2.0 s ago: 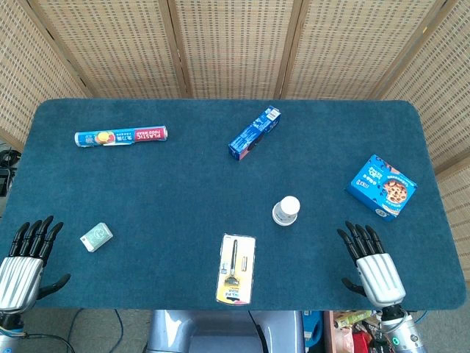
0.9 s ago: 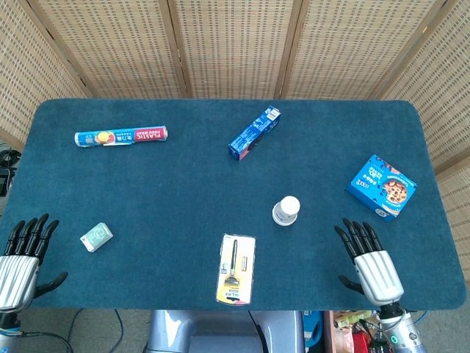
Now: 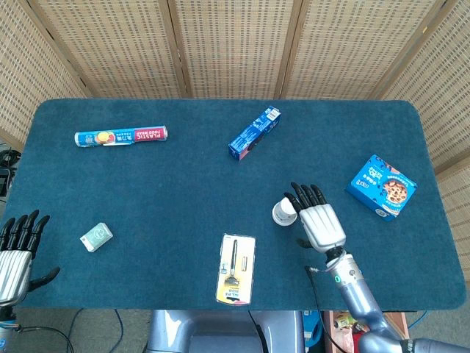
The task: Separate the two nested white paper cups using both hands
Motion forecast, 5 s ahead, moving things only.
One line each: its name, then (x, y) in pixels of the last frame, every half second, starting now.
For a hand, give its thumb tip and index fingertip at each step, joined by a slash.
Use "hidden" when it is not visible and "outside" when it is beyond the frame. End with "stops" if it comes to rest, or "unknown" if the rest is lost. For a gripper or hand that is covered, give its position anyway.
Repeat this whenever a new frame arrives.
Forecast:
outer white paper cup: (286, 210) (286, 210) (286, 210) (288, 213) (284, 209) (276, 202) (253, 187) (229, 177) (223, 171) stops
inner white paper cup: (286, 212) (286, 212) (286, 212) (287, 214) (283, 210) (274, 203) (251, 188) (227, 178) (221, 171) stops
left robot hand: (59, 268)/(48, 216) (61, 267)/(52, 215) (62, 267)/(54, 215) (62, 266)/(54, 215) (65, 266)/(57, 215) (75, 255)/(68, 203) (87, 242)/(79, 188) (103, 232)/(91, 177) (131, 226)/(114, 171) (151, 210)/(137, 167) (167, 211)/(161, 172)
right robot hand: (297, 240)/(285, 193) (289, 226)/(279, 186) (292, 226)/(283, 190) (290, 226)/(283, 196) (285, 222)/(281, 194) (275, 215)/(275, 188) (250, 199)/(254, 173) (225, 188)/(235, 160) (218, 179)/(229, 154) (217, 179)/(228, 154) (217, 183)/(226, 156)

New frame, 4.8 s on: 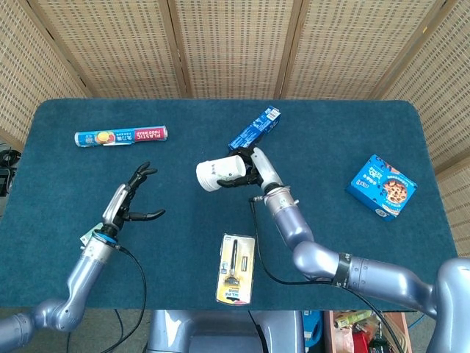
outer white paper cup: (222, 172) (221, 175) (220, 176) (216, 177) (216, 180) (217, 182) stops
inner white paper cup: (220, 173) (219, 176) (218, 177) (214, 178) (213, 180) (214, 183) stops
left robot hand: (164, 210)/(156, 171) (170, 212)/(167, 173) (173, 211)/(173, 177) (181, 210)/(182, 179) (193, 208)/(190, 180) (196, 202)/(192, 178) (198, 200)/(194, 177) (194, 194)/(192, 177) (198, 197)/(195, 177) (199, 197)/(196, 179) (200, 196)/(196, 181)
right robot hand: (217, 182)/(227, 155) (216, 185)/(226, 158) (215, 186)/(225, 160) (213, 187)/(221, 161) (212, 190)/(220, 163) (213, 192)/(220, 166) stops

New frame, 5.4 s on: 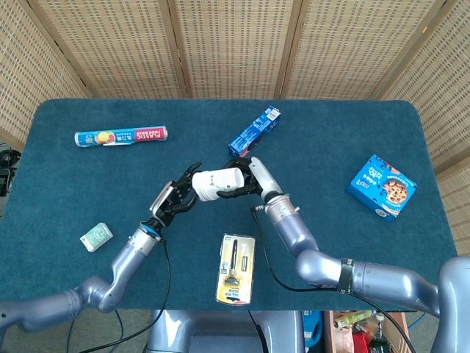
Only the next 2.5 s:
outer white paper cup: (222, 182) (230, 181) (242, 184) (259, 191) (280, 197) (280, 204)
inner white paper cup: (214, 184) (195, 184) (173, 188) (161, 192) (157, 197) (152, 199)
left robot hand: (197, 194)/(195, 181) (177, 194)/(177, 178) (155, 196)/(153, 182) (143, 197)/(143, 185) (139, 201)/(143, 184) (129, 211)/(133, 177)
right robot hand: (217, 193)/(225, 166) (226, 190)/(234, 164) (238, 194)/(246, 169) (255, 201)/(262, 175) (277, 209)/(280, 183) (291, 222)/(290, 185)

